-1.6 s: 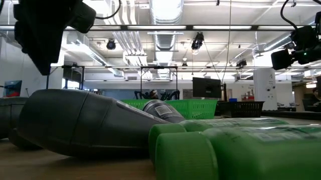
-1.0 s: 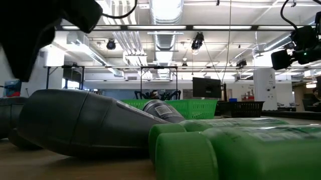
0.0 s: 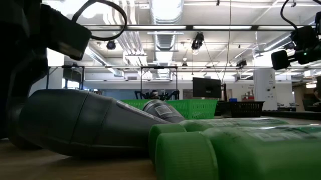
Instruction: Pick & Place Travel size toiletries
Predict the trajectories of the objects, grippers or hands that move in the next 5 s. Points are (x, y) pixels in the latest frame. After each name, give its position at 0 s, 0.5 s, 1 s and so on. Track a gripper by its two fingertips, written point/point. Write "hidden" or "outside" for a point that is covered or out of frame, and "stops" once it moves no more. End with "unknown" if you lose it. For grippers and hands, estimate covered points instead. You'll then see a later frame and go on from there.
dark gray bottle: (11, 118) (34, 100) (57, 82) (83, 68) (104, 72) (108, 90) (105, 94) hidden hidden hidden hidden
robot's left gripper: (11, 125)/outside (28, 124)/(17, 128) (41, 111)/(35, 114) (102, 61)/(112, 56) (106, 70)/(116, 66) (105, 92)/(116, 91) (99, 94)/(110, 94) (97, 99)/(109, 100) (101, 85)/(114, 84) (97, 67)/(113, 62) (83, 80)/(117, 68)

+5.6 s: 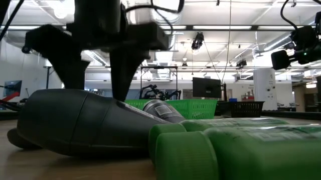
dark gray bottle: (49, 130) (48, 129) hidden (100, 48) (95, 66) (96, 87) (97, 94) hidden hidden hidden hidden
robot's left gripper: (75, 107)/(113, 110) (63, 125)/(104, 129) (81, 123)/(106, 125) (95, 55)/(110, 56) (89, 68)/(100, 69) (91, 92)/(102, 92) (94, 96)/(105, 96) (94, 97)/(108, 96) (125, 64)/(132, 60) (139, 63)/(122, 66) (165, 67)/(141, 68)

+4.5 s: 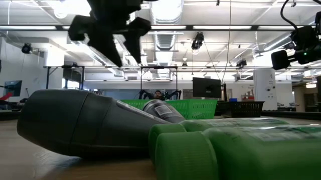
dark gray bottle: (164, 114) (164, 114) (164, 114) (164, 114) (163, 114) (160, 114) (164, 109) (140, 87) (122, 90) (103, 92) (102, 95)
robot's left gripper: (139, 63)/(122, 66) (165, 67)/(141, 68) (165, 89)/(134, 94) (176, 90)/(145, 97) (170, 112)/(138, 121) (165, 115)/(137, 120) (160, 105)/(144, 109) (132, 84)/(138, 82) (101, 71)/(113, 66) (93, 89)/(104, 86) (95, 97)/(108, 95)

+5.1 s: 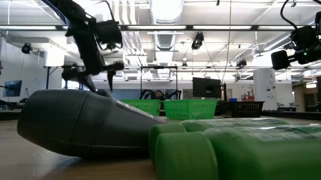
dark gray bottle: (94, 125) (94, 125) (94, 125) (94, 125) (94, 125) (94, 125) (95, 125) (95, 125) (97, 124) (104, 124) (109, 115)
robot's left gripper: (97, 93)/(111, 89) (115, 76)/(127, 69) (103, 54)/(100, 32) (111, 57)/(109, 32) (108, 37)/(102, 1) (125, 58)/(115, 23) (118, 84)/(105, 63) (112, 95)/(102, 79) (102, 122)/(90, 122) (109, 136)/(90, 142) (107, 140)/(91, 146)

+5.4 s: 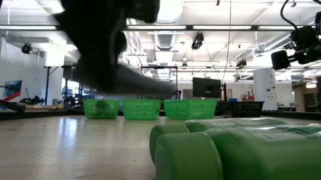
dark gray bottle: (122, 81) (106, 71) (97, 70) (98, 82) (99, 91) (99, 89) (98, 90) (97, 90) (97, 96) stops
robot's left gripper: (114, 94)/(111, 92) (100, 66)/(114, 62) (89, 81)/(102, 78) (91, 97)/(103, 96) (92, 94)/(107, 92) (92, 90)/(106, 88) (90, 91)/(104, 89) (90, 91)/(104, 90) (90, 89)/(104, 88) (90, 67)/(99, 64) outside/(20, 47)

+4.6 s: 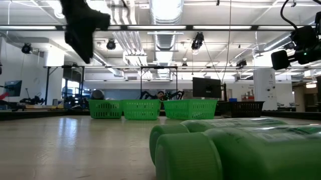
robot's left gripper: (87, 63)/(92, 58) outside outside outside outside outside outside outside outside (8, 78)/(12, 76) (84, 29)/(86, 26)

